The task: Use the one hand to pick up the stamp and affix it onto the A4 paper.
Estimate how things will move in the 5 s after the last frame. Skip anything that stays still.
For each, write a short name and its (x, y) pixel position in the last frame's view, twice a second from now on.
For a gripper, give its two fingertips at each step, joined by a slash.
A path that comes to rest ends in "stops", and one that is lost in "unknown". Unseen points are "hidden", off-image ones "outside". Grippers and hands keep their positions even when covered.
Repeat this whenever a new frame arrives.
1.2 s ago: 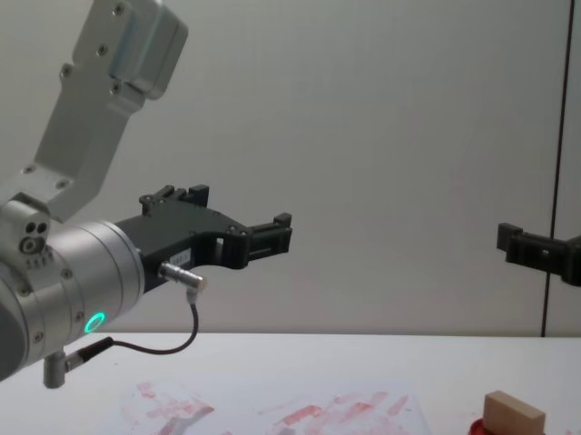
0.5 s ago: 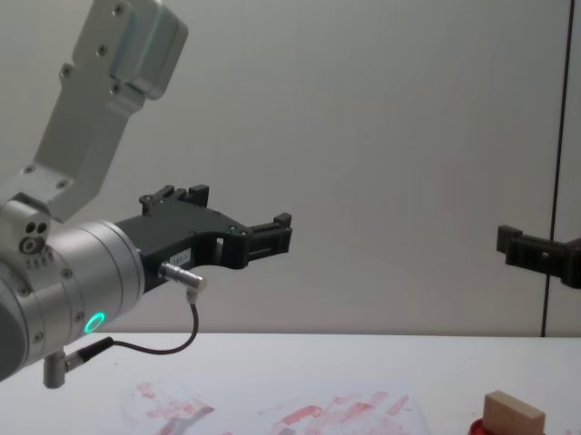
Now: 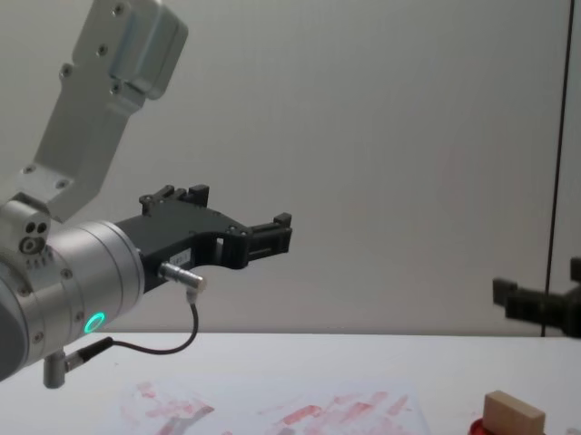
wooden block stamp: (514, 417) (514, 417) (514, 417) (515, 417) (514, 409) (491, 379) (444, 368) (419, 400) (414, 427) (411, 433) (423, 405)
robot's right gripper: (476, 304)/(547, 280) (479, 377)/(542, 344) (475, 428)/(535, 391) outside/(521, 419) (487, 433)/(501, 425) (464, 395)/(477, 387) (409, 382)/(423, 373) (389, 431)/(403, 421) outside outside outside

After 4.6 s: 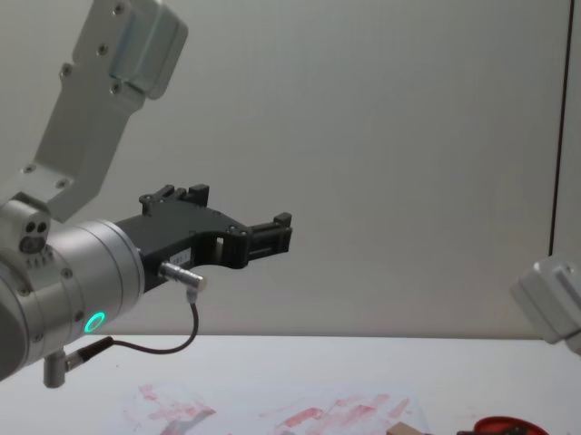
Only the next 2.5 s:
wooden block stamp: (410, 433) (426, 397) (451, 365) (488, 362) (513, 393) (525, 415)
robot's right gripper: outside outside (419, 373)/(434, 365) (461, 380)/(475, 372) (486, 415)/(499, 407) outside/(513, 418)

